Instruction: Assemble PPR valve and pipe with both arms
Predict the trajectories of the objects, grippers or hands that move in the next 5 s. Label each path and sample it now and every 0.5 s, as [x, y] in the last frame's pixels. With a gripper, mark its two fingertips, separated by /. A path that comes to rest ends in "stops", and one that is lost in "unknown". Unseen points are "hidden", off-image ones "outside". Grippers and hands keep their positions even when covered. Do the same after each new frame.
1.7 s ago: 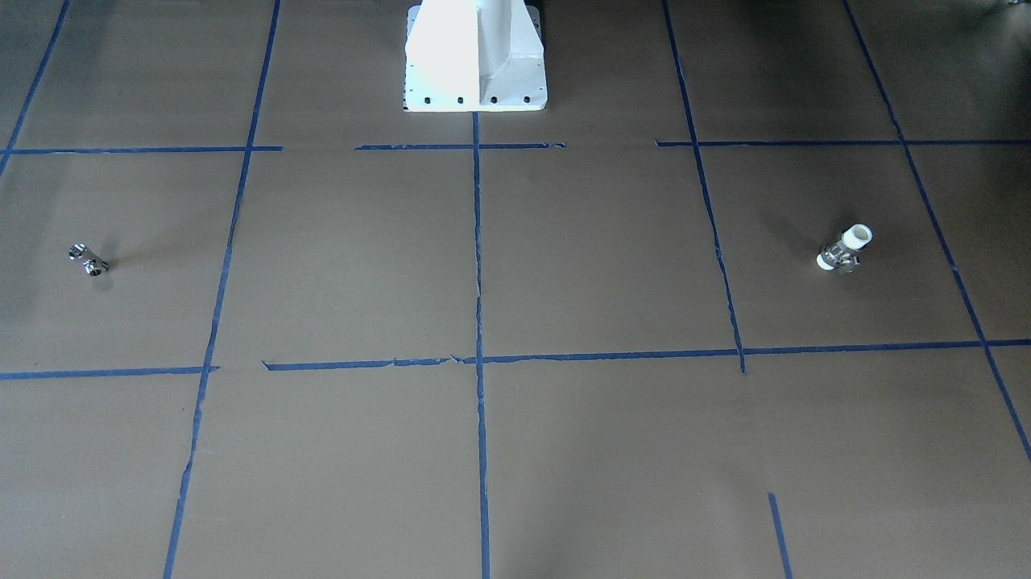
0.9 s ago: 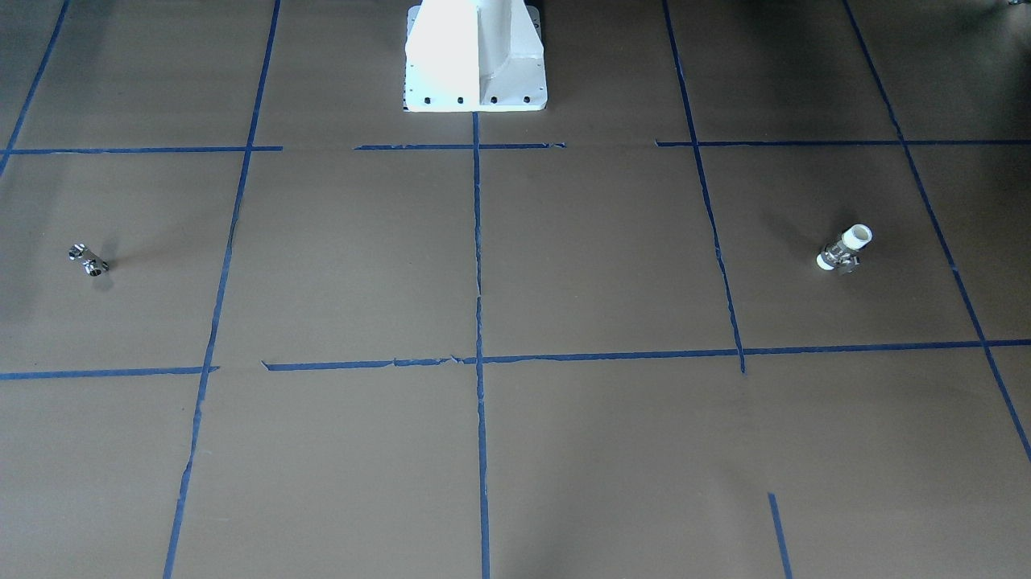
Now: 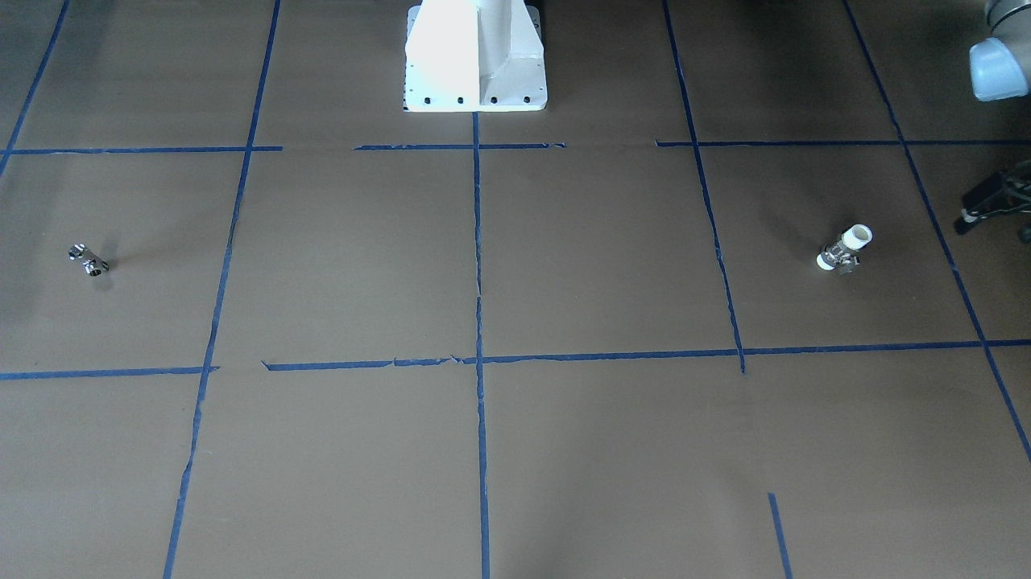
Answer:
white PPR valve: [844, 249] [844, 249] [844, 249] [844, 249] [838, 250] [827, 252] [761, 253] [635, 256] [506, 260] [475, 261] [477, 262]
robot's left gripper: [1017, 239]/[958, 232] [915, 242]/[861, 237] [888, 245]/[835, 241] [872, 246]/[835, 244] [864, 245]/[844, 244] [855, 246]/[835, 245] [800, 251]/[777, 250] [615, 250]/[591, 249] [494, 256]/[471, 256] [481, 257]/[458, 257] [490, 262]/[467, 261]

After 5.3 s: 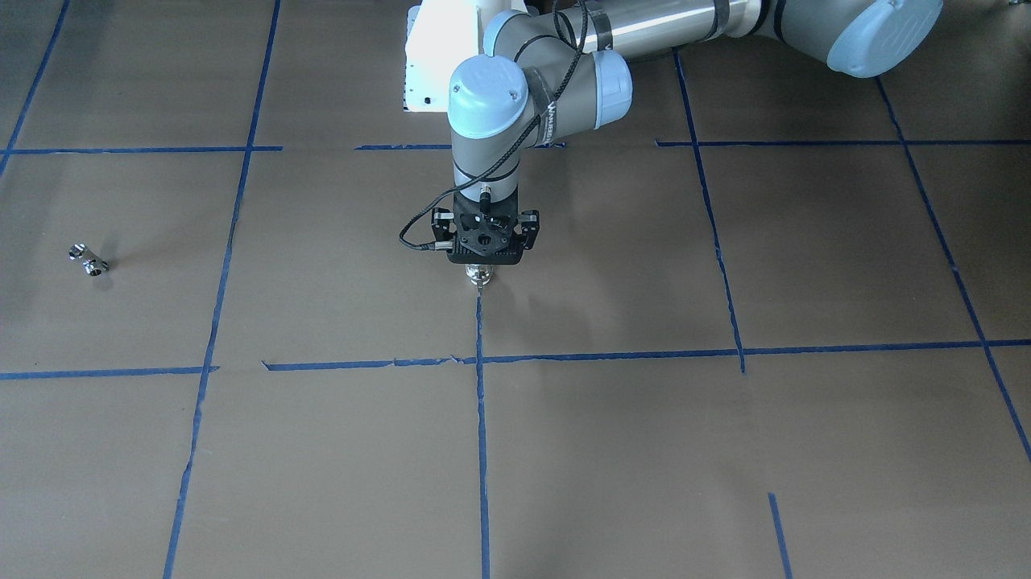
chrome pipe fitting: [89, 261] [89, 261] [89, 261] [89, 261] [89, 261] [89, 261] [89, 261] [88, 261] [83, 261] [79, 262] [110, 259]
robot's left gripper: [504, 261]/[461, 259] [531, 255]/[470, 252] [656, 256]/[592, 247] [895, 270]/[826, 255] outside/[1018, 198] outside stops
robot's right gripper: outside outside outside outside outside [68, 245]/[4, 258] [112, 241]/[50, 263] [104, 237]/[49, 261] [104, 241]/[59, 261] [93, 249]/[69, 259] [80, 248]/[61, 255]

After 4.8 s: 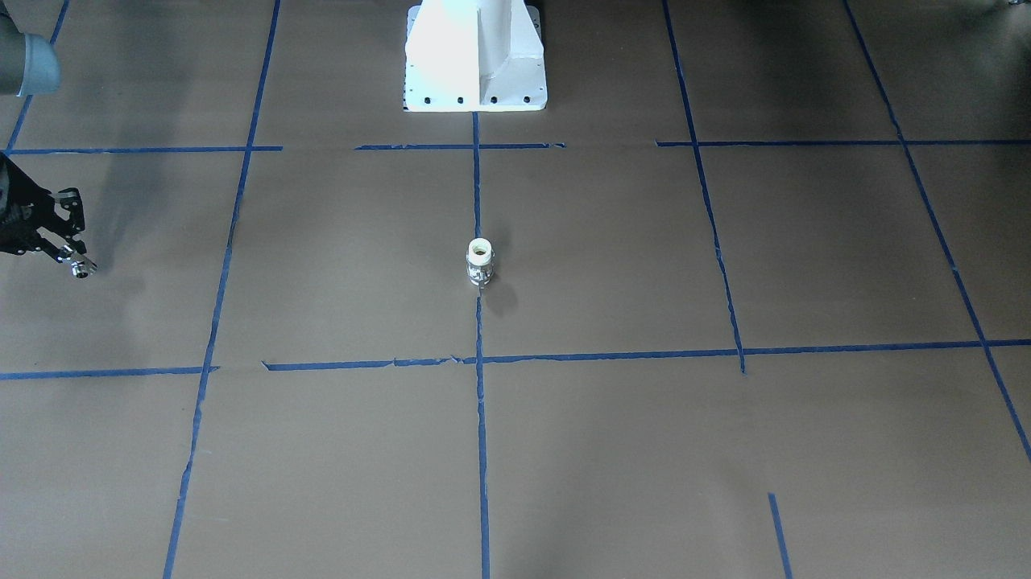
chrome pipe fitting: [76, 262] [167, 254] [258, 246] [355, 225] [436, 204] [450, 216] [465, 228] [473, 236] stops
robot's right gripper: [81, 250]/[63, 258] [108, 250]/[88, 255] [245, 246]/[225, 250] [376, 207]/[357, 209] [457, 198]/[438, 199] [474, 223]/[455, 222] [478, 223]/[460, 222] [486, 229]/[467, 228] stops

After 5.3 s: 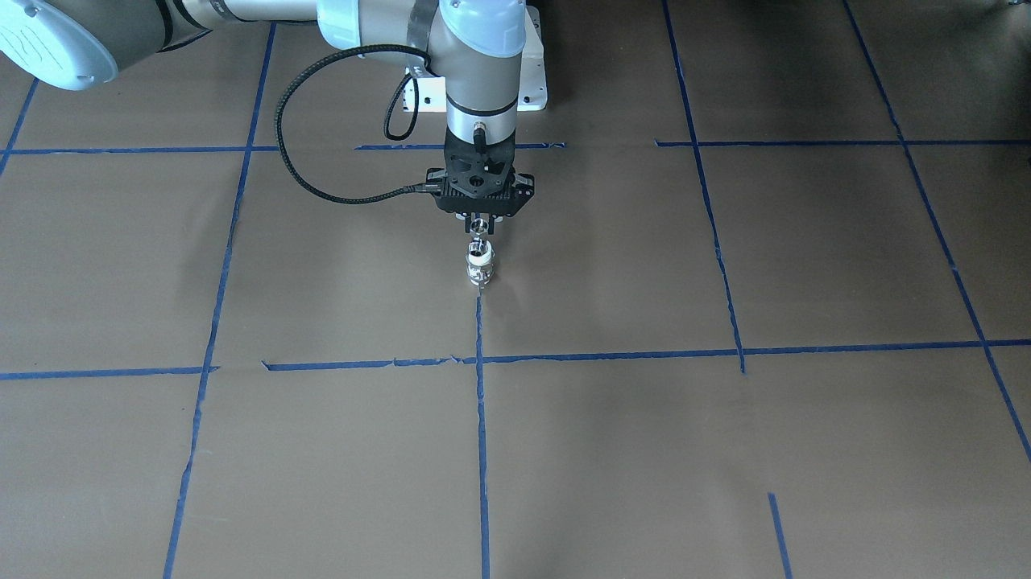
robot's right gripper: [488, 230]/[470, 229] [490, 238]/[472, 237] [491, 240]/[473, 239] [488, 239]/[470, 238] [488, 238]/[471, 237] [507, 234]/[455, 232] [493, 242]/[429, 241] [331, 309]/[257, 318] [47, 334]/outside outside outside

